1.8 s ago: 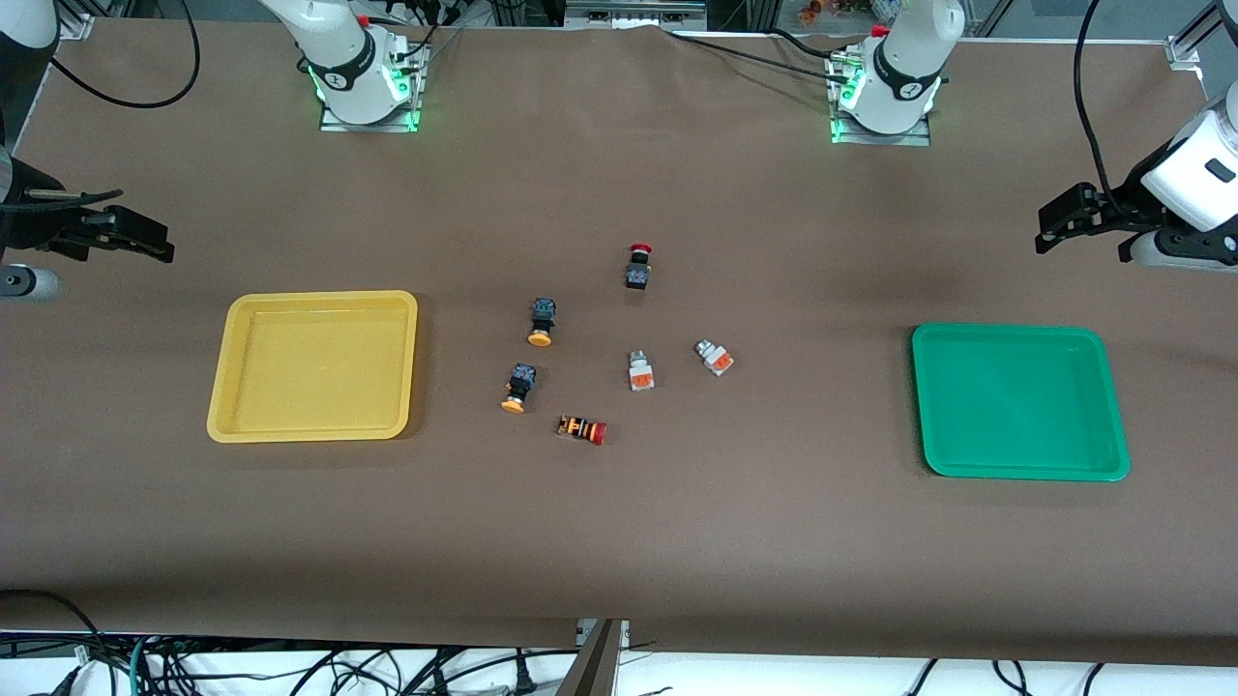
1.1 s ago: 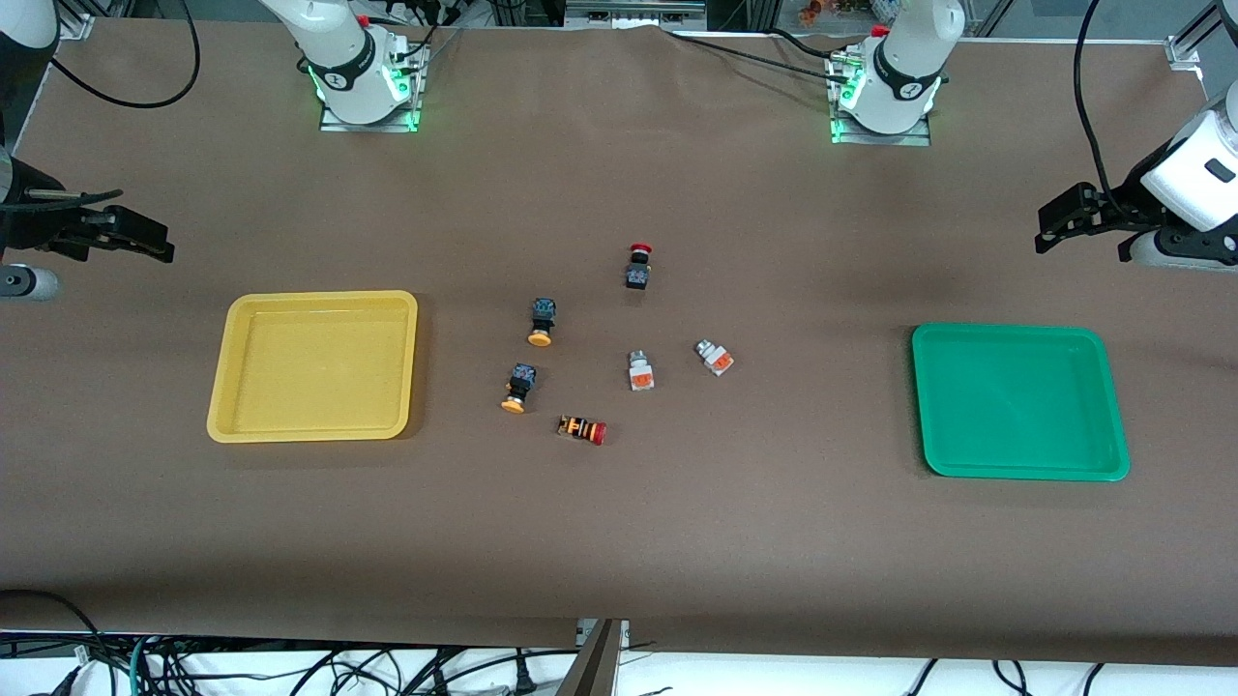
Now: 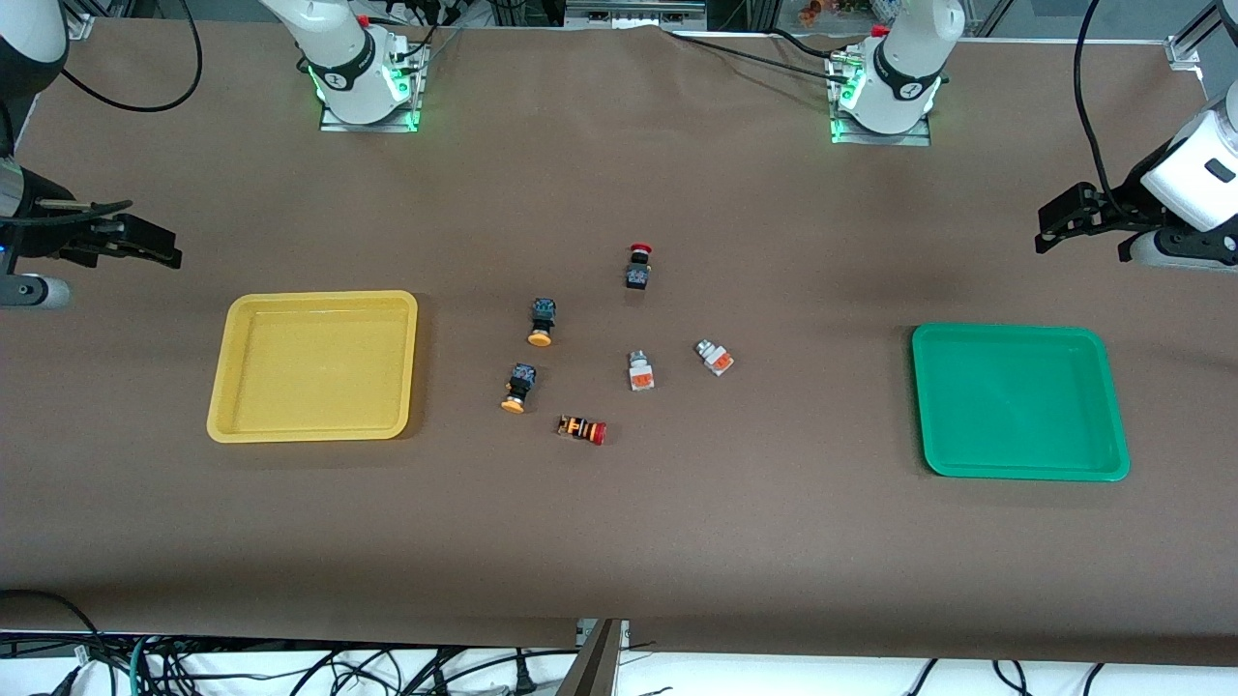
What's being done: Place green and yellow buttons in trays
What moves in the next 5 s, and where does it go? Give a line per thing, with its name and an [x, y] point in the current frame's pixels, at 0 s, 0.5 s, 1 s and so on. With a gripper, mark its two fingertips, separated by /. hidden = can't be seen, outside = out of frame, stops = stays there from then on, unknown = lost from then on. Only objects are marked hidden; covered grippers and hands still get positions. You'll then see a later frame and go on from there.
yellow-capped black button: [542, 321] [542, 321] [542, 321] [542, 321] [542, 321] [542, 321] [542, 321] [510, 330] [444, 349] [361, 360] [296, 362]
white and orange button: [714, 358] [714, 358] [714, 358] [714, 358] [714, 358] [714, 358] [714, 358] [714, 357] [715, 355] [729, 358] [789, 373]
robot's left gripper: [1039, 247]/[1116, 254] [1038, 250]/[1113, 256] [985, 271]/[1052, 280] [893, 317]/[953, 318] [845, 358]/[899, 351] [770, 381]/[819, 368] [741, 386]/[786, 368] [704, 371]/[746, 351] [704, 366]/[735, 351] [715, 372]/[733, 362] [773, 385]/[793, 376]
robot's right gripper: [100, 260]/[176, 261] [138, 281]/[209, 281] [223, 320]/[289, 316] [368, 334]/[429, 334] [458, 328]/[512, 329] [512, 312]/[562, 315] [515, 312]/[556, 315] [528, 316]/[548, 317] [479, 331]/[501, 331] [340, 356]/[364, 354] [278, 356]/[300, 354]

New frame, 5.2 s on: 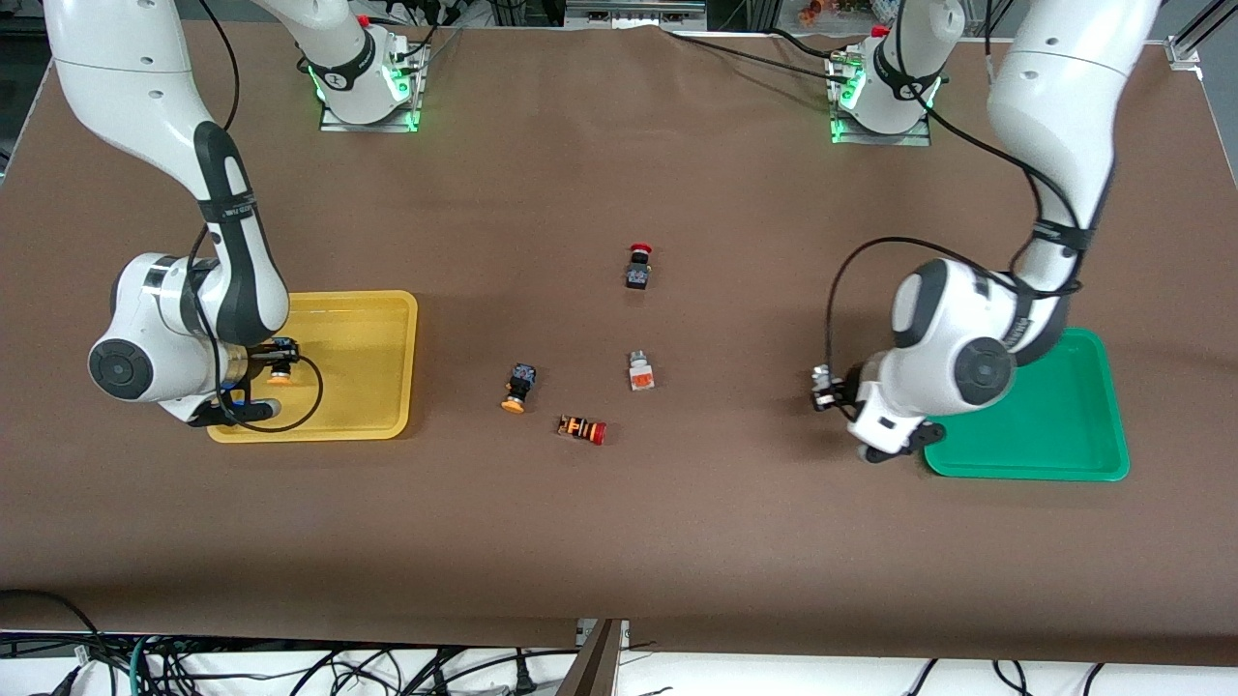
yellow-capped black button: [518, 387] [518, 387] [518, 387] [518, 387] [518, 387] [518, 387] [518, 388] [480, 395] [395, 380] [319, 361] [323, 359]
white and orange button: [826, 381] [908, 381] [958, 379] [985, 379] hidden hidden hidden hidden hidden [975, 406] [975, 406]
robot's left gripper: [817, 397]/[837, 391] [891, 396]/[913, 395] [946, 392]/[971, 397] [973, 401]/[997, 406] [966, 407]/[991, 413] [953, 406]/[1002, 417] [934, 396]/[987, 410] [887, 384]/[942, 396] [808, 371]/[862, 372] [761, 375]/[814, 371] [698, 382]/[748, 372]
robot's right gripper: [270, 354]/[292, 352] [262, 355]/[292, 352] [282, 378]/[334, 370] [365, 376]/[418, 373] [458, 372]/[510, 380] [493, 369]/[541, 380] [507, 378]/[530, 383] [478, 387]/[499, 389] [343, 380]/[366, 377] [303, 354]/[326, 350] [293, 355]/[334, 348]

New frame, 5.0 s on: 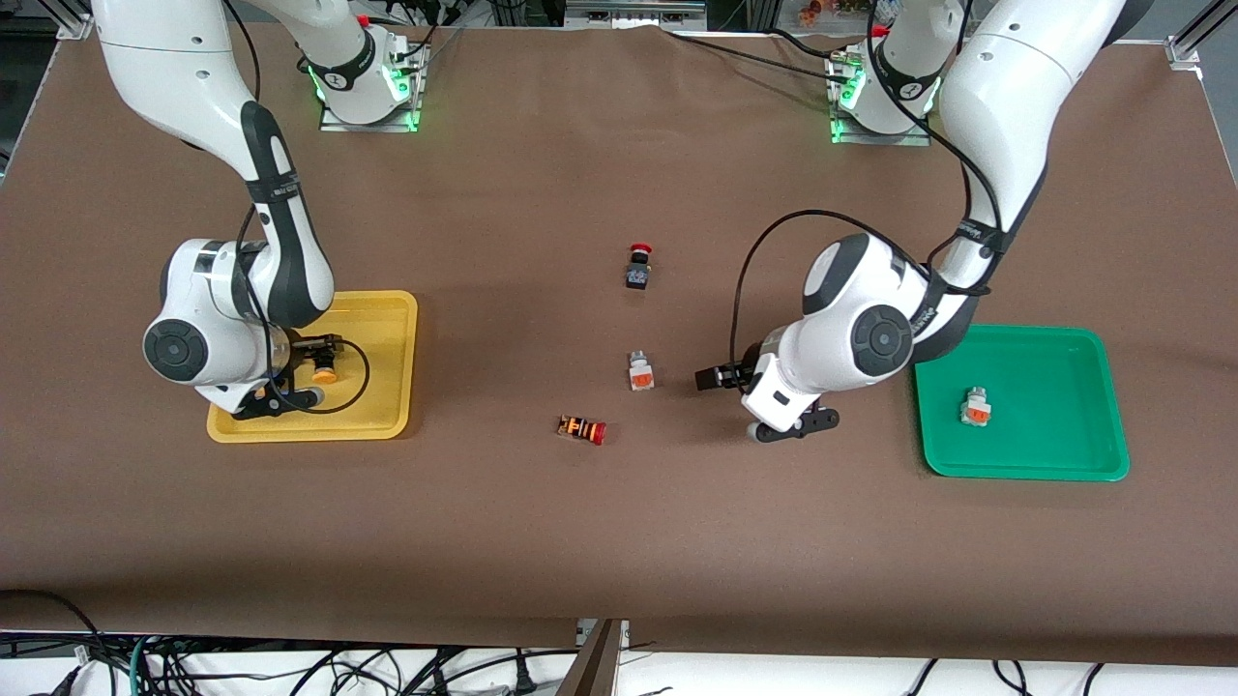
white and orange button: [640, 369] [640, 369] [640, 369] [640, 369] [640, 369] hidden hidden [758, 381] [899, 396] [1018, 410] [1030, 421]
robot's left gripper: [702, 381]/[752, 372] [669, 388]/[716, 376] [630, 373]/[678, 364] [625, 367]/[673, 362] [626, 370]/[674, 365] [630, 378]/[659, 374] [649, 387]/[671, 383] [744, 390]/[768, 386] [868, 404]/[892, 407] [1029, 398]/[1053, 410] [1007, 416]/[1029, 429]
robot's right gripper: [295, 354]/[332, 347] [277, 370]/[331, 360] [289, 365]/[344, 356] [226, 310]/[291, 299] [168, 247]/[243, 235] [133, 230]/[210, 222] [133, 222]/[210, 216] [135, 226]/[212, 220] stops

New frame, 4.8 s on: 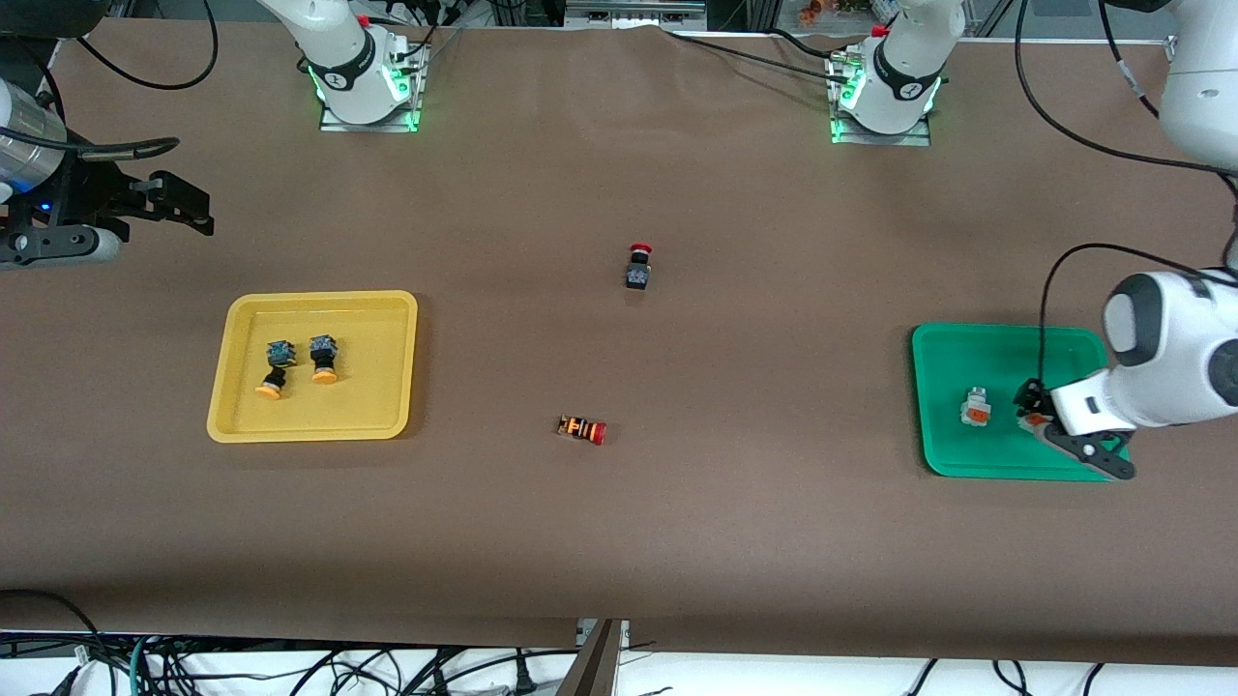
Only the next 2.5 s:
white and orange button: [1035, 418] [1021, 426] [1012, 431] stops
robot's left gripper: [1021, 412]/[1044, 424] [1006, 419]/[1041, 440] [995, 389]/[1050, 418] [967, 349]/[1032, 370] [971, 275]/[1050, 284] [990, 230]/[1068, 232]

